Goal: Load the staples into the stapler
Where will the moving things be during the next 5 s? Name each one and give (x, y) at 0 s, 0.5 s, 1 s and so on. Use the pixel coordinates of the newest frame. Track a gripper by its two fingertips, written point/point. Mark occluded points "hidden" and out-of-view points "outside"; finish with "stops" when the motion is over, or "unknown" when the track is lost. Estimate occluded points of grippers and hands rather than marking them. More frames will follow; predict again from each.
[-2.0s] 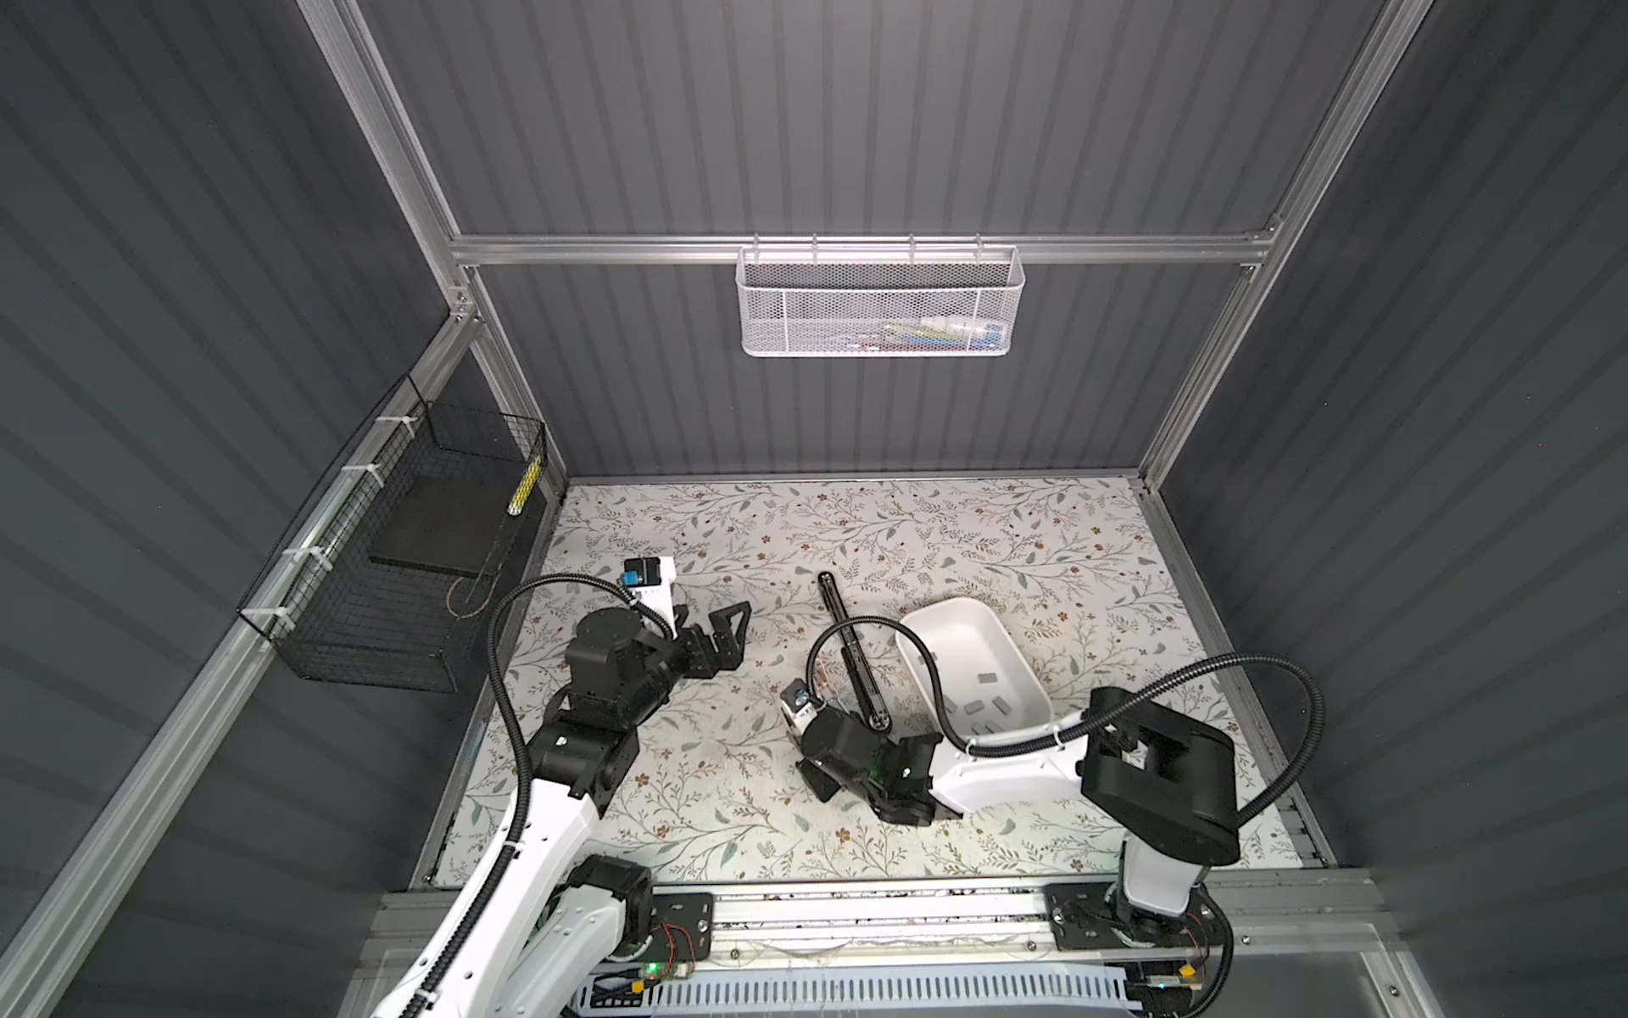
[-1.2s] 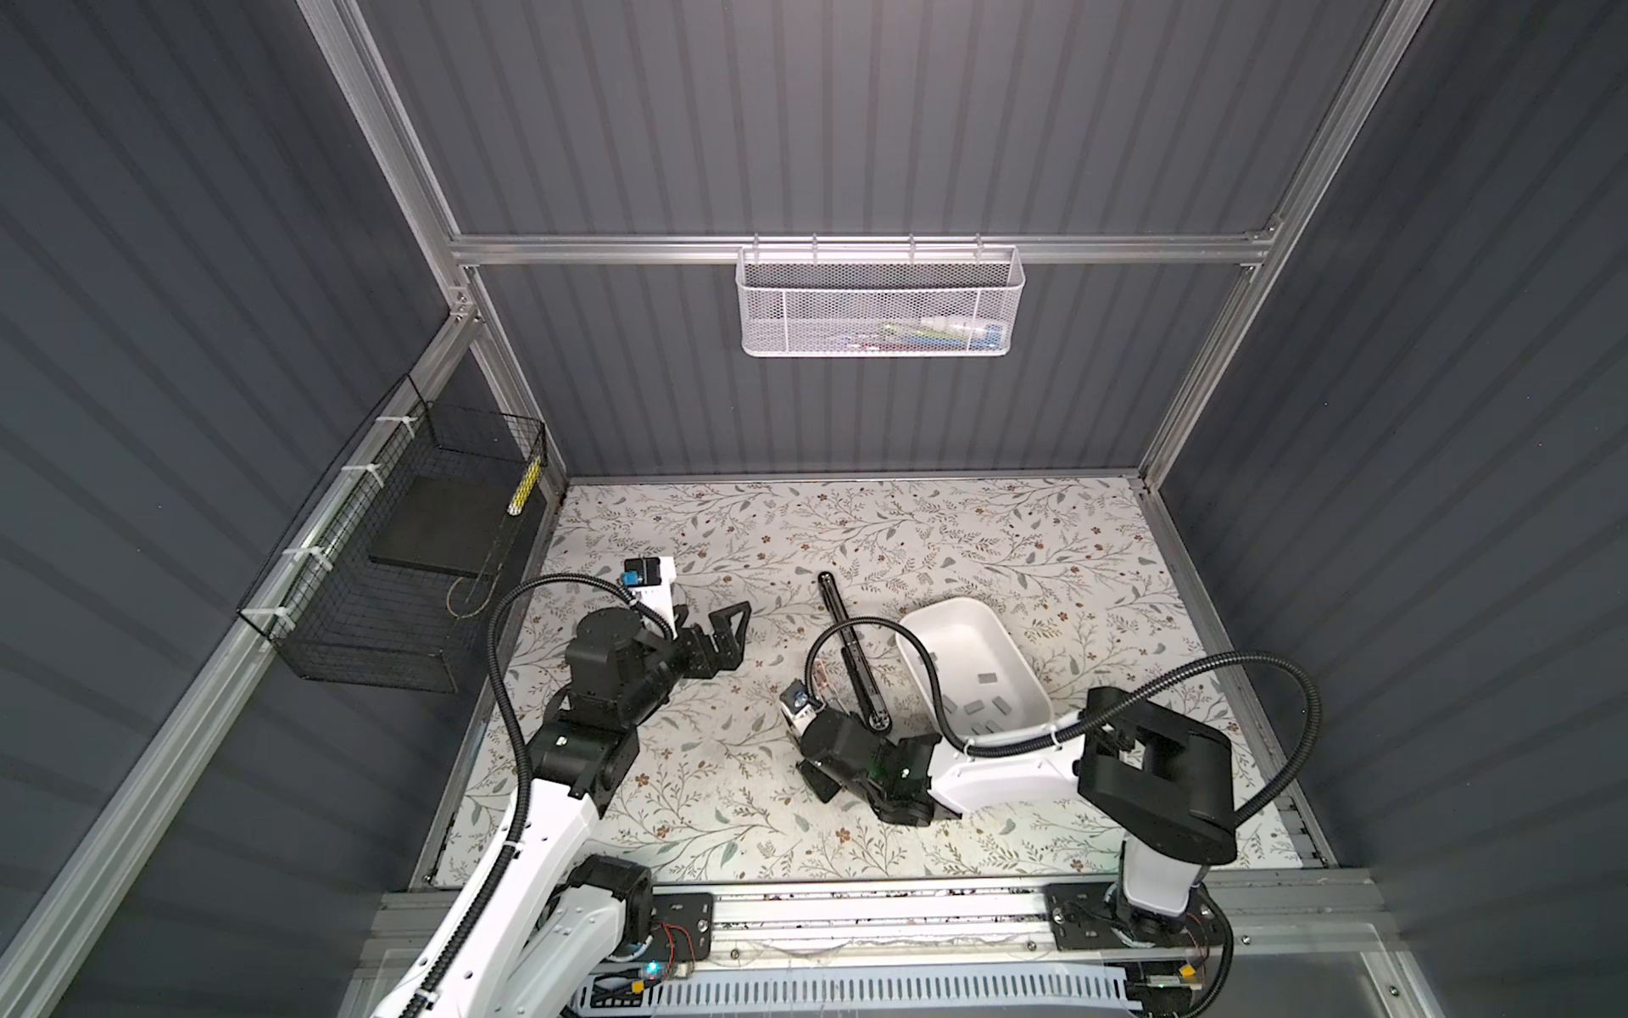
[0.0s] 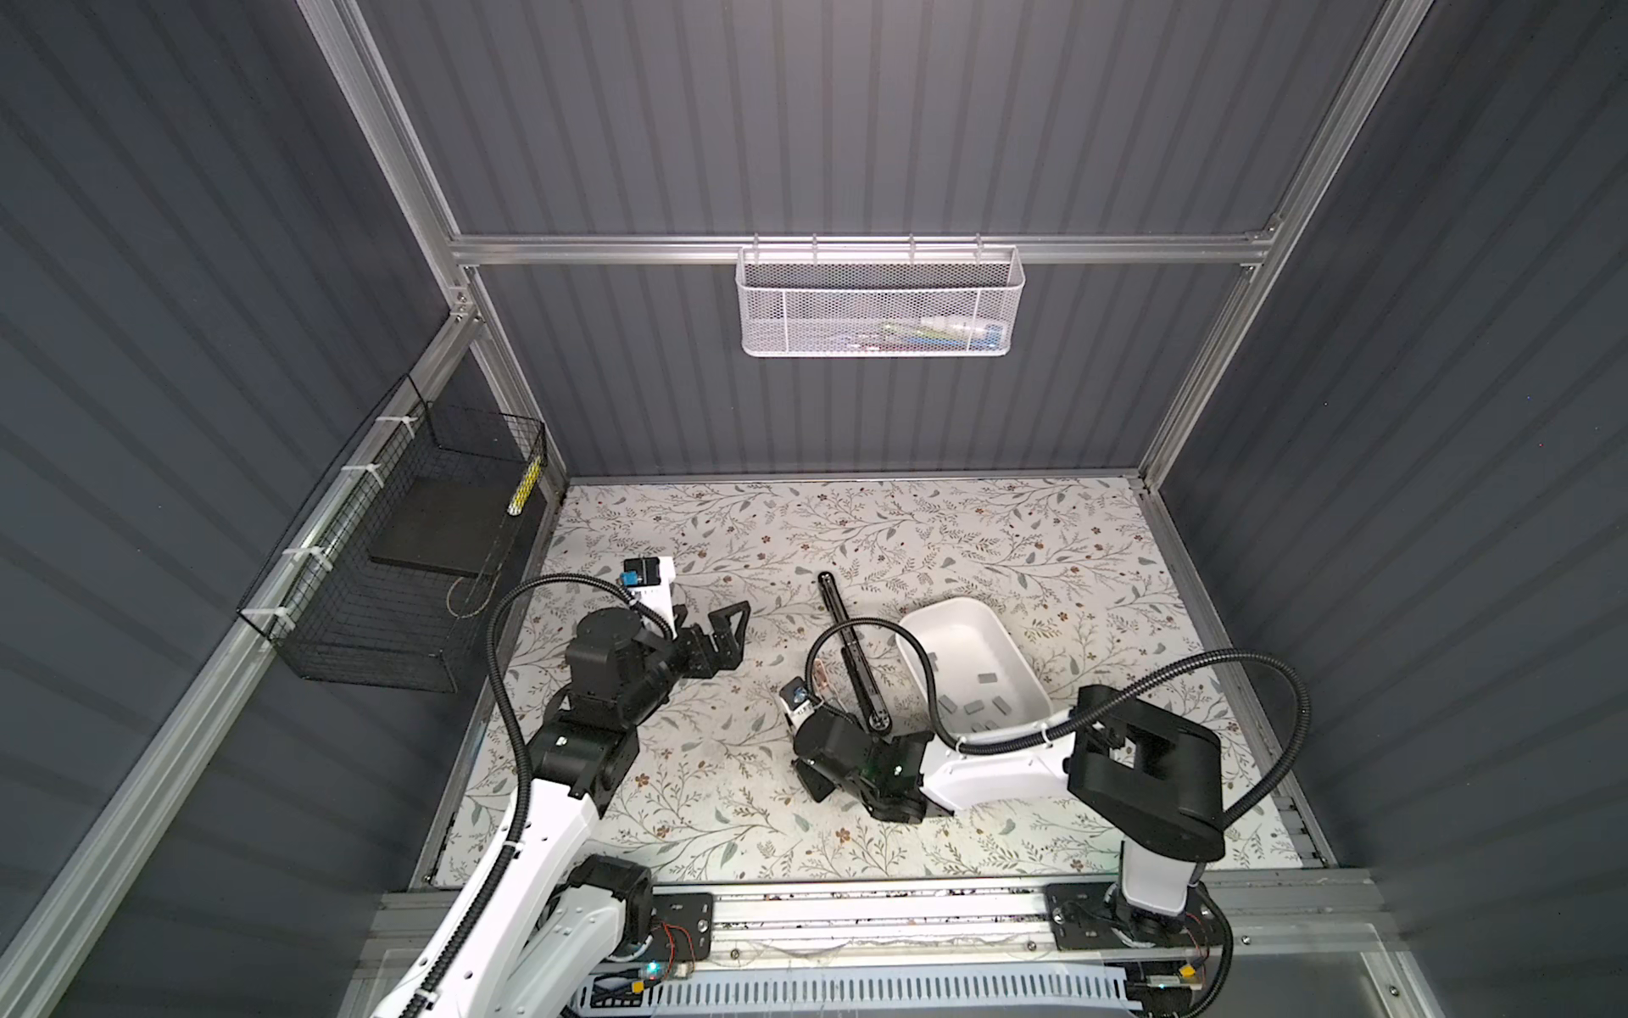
robot's left gripper: (686, 609)/(746, 606) (686, 609)/(746, 606) (686, 609)/(745, 606) (686, 609)/(745, 607) (692, 607)/(749, 604) (693, 609)/(747, 598) (671, 663)/(718, 625) (648, 677)/(704, 644) (678, 674)/(733, 650) (690, 686)/(744, 668) (714, 680)/(764, 667)
robot's right gripper: (798, 742)/(803, 737) (800, 744)/(806, 739) (802, 753)/(817, 741) (799, 737)/(816, 724) (816, 771)/(840, 748) (817, 789)/(840, 760) (805, 777)/(823, 756) (801, 767)/(820, 747) (803, 761)/(816, 749) (804, 761)/(816, 748) (801, 748)/(814, 737)

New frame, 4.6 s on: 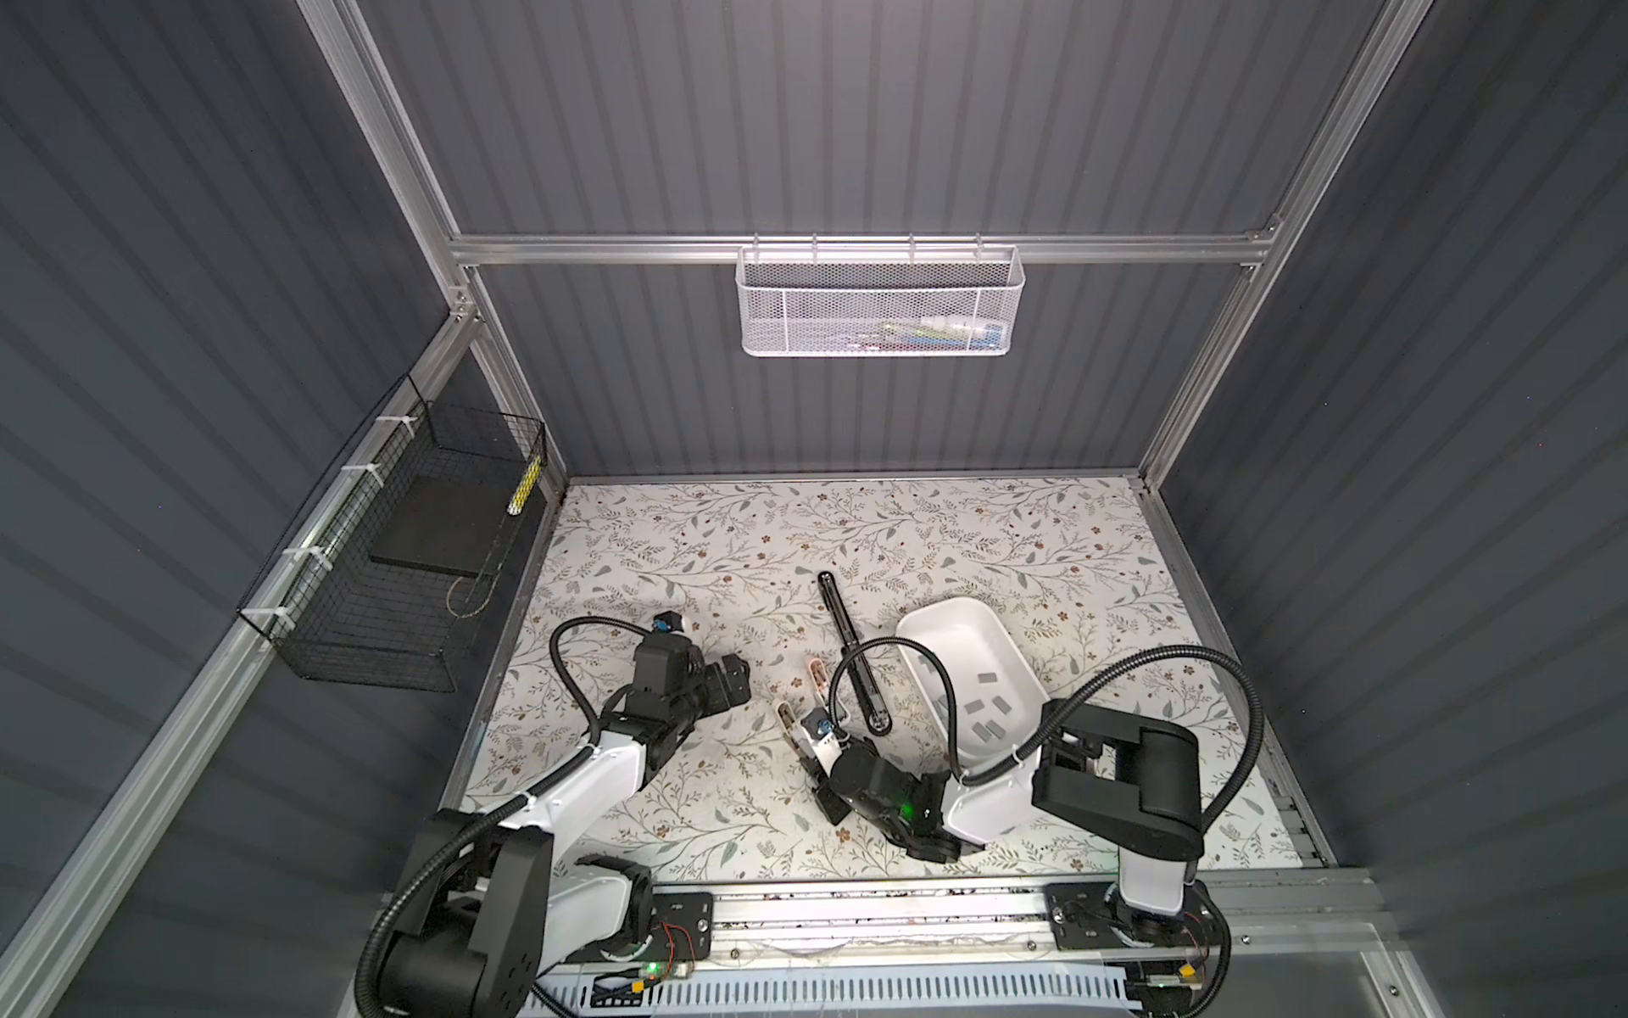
beige mini stapler: (799, 738) (799, 721) (795, 713) stops
robot's left gripper: (692, 684)/(746, 667) (716, 678)/(766, 666) (727, 675)/(774, 666) (735, 667)/(777, 660) (746, 662)/(770, 660) (751, 670)/(767, 669) (776, 675)/(792, 676) stops
robot's right gripper: (803, 760)/(816, 748) (801, 746)/(814, 735) (798, 738)/(811, 728) (793, 733)/(807, 723) (791, 730)/(805, 721) (791, 730)/(805, 720) (789, 728)/(802, 719) (786, 729)/(805, 717) (791, 728)/(820, 708) (786, 704)/(799, 696) (787, 704)/(800, 697)

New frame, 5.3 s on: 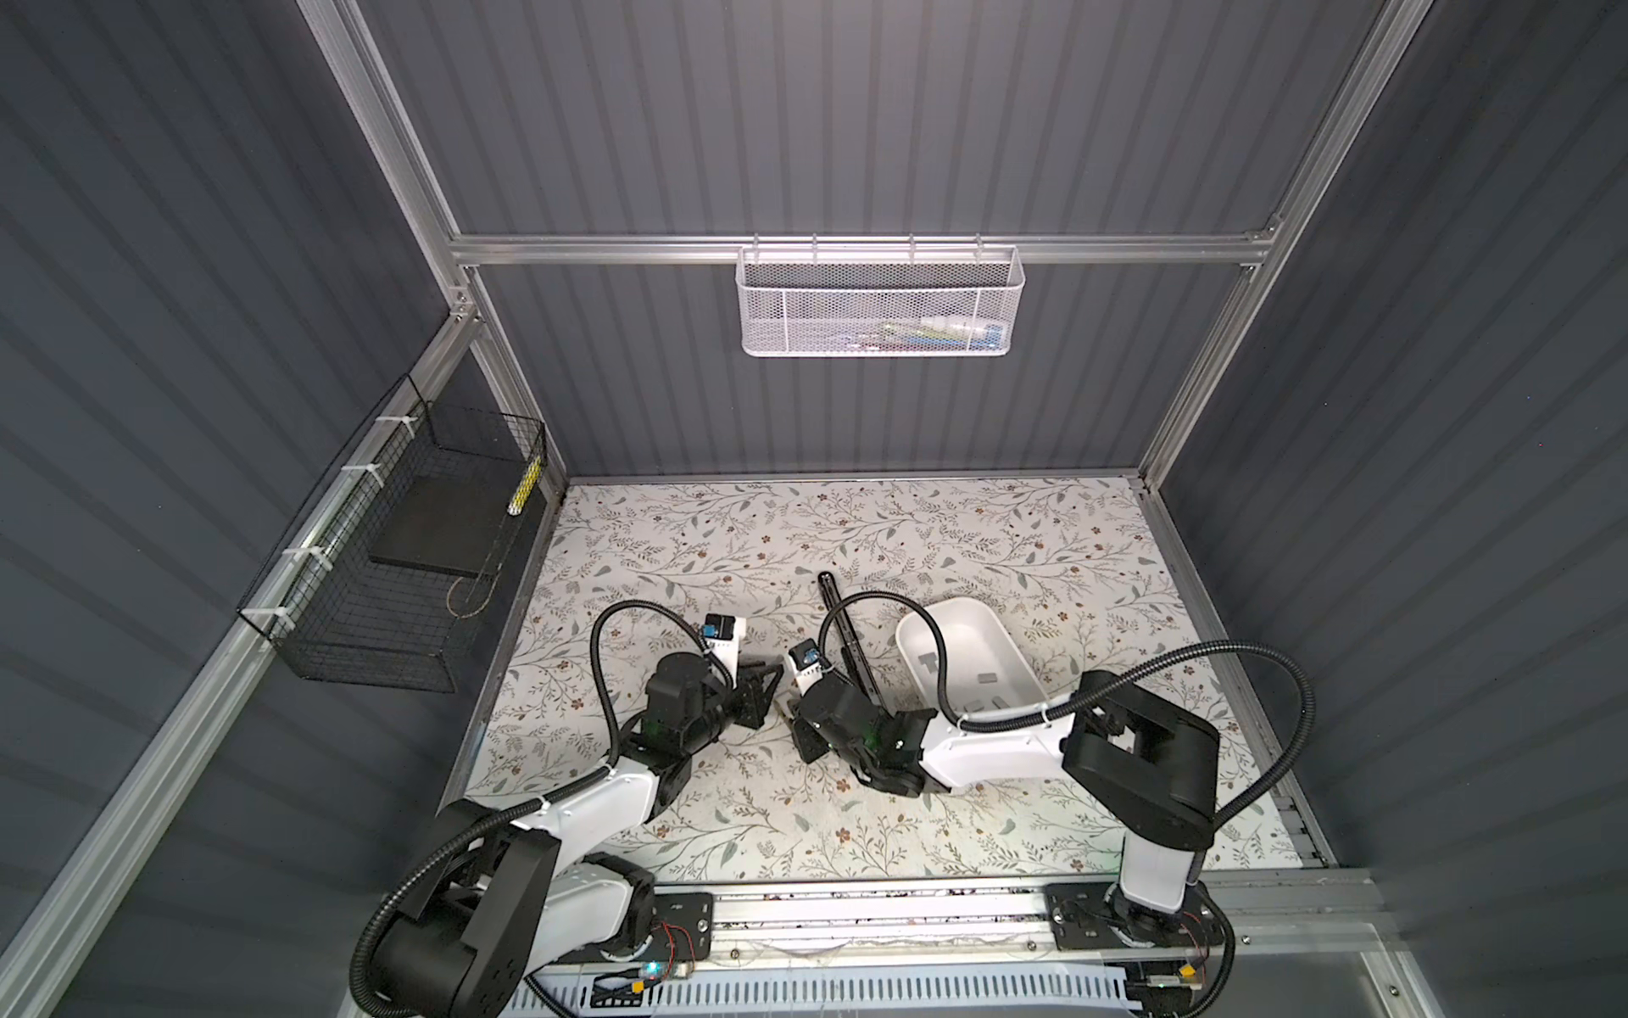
robot's left gripper: (766, 666)/(782, 670) (767, 669)/(786, 674) (768, 668)/(787, 673) (768, 669)/(788, 674) (768, 671)/(788, 676) (768, 673)/(789, 678) (765, 669)/(787, 674) (763, 668)/(786, 673) (757, 663)/(782, 668) (725, 663)/(755, 663) (685, 669)/(727, 660)
robot's right gripper: (788, 705)/(800, 697) (793, 709)/(805, 703) (792, 711)/(805, 704) (792, 712)/(806, 705) (791, 714)/(804, 709) (790, 713)/(800, 710) (789, 715)/(806, 707) (810, 723)/(828, 715) (810, 737)/(822, 731) (787, 731)/(802, 724) (767, 712)/(782, 705)

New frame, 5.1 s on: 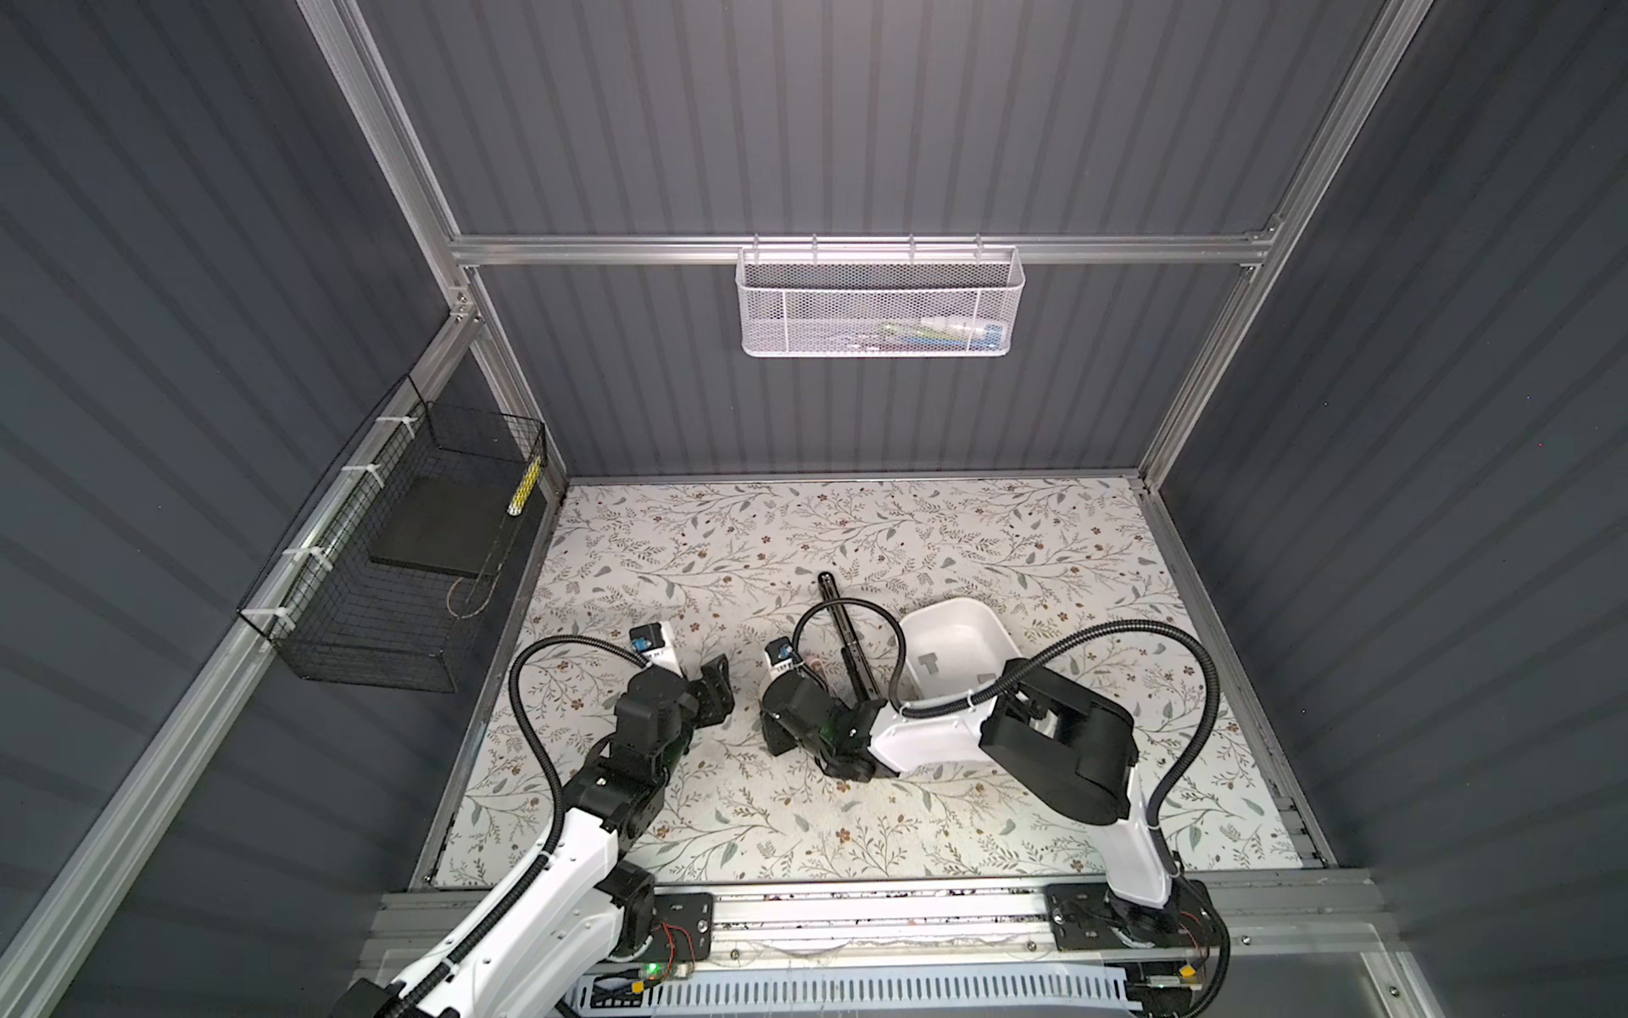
robot's left gripper: (682, 670)/(725, 659) (682, 672)/(725, 661) (679, 675)/(723, 664) (681, 672)/(725, 661) (698, 601)/(745, 589) (724, 597)/(774, 590) (724, 603)/(776, 599) (732, 610)/(784, 606) (736, 610)/(786, 608) (740, 633)/(789, 634) (740, 648)/(786, 649)
robot's right gripper: (761, 708)/(778, 700) (749, 691)/(785, 675) (731, 689)/(769, 671) (740, 691)/(780, 669) (810, 719)/(846, 701) (801, 728)/(835, 712) (810, 722)/(839, 710) (820, 716)/(836, 710) (814, 718)/(828, 711) (805, 719)/(819, 712) (801, 718)/(814, 711)

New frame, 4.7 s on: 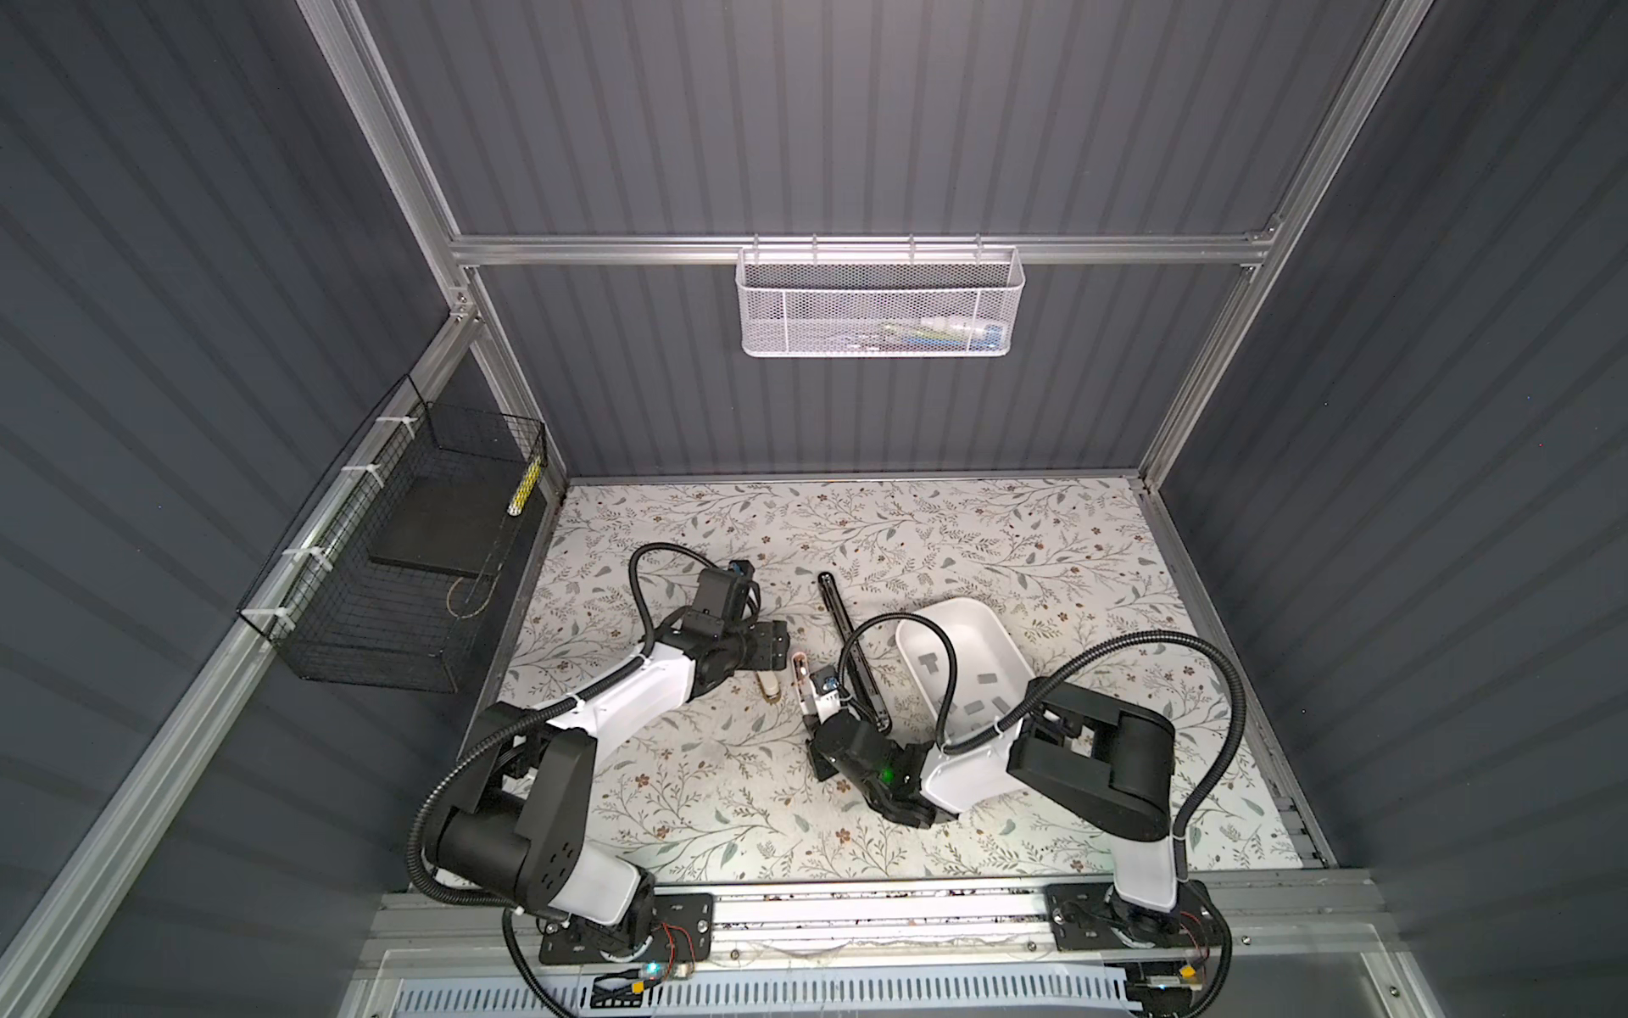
robot's left gripper: (741, 640)/(788, 642) (746, 649)/(791, 651) (757, 661)/(799, 664) (762, 665)/(803, 669) (763, 667)/(803, 672) stops
robot's right gripper: (804, 720)/(818, 712) (799, 717)/(812, 709) (796, 715)/(810, 707) (800, 711)/(821, 701) (805, 706)/(833, 692) (805, 674)/(815, 670) (796, 678)/(809, 672) (801, 686)/(815, 680) stops

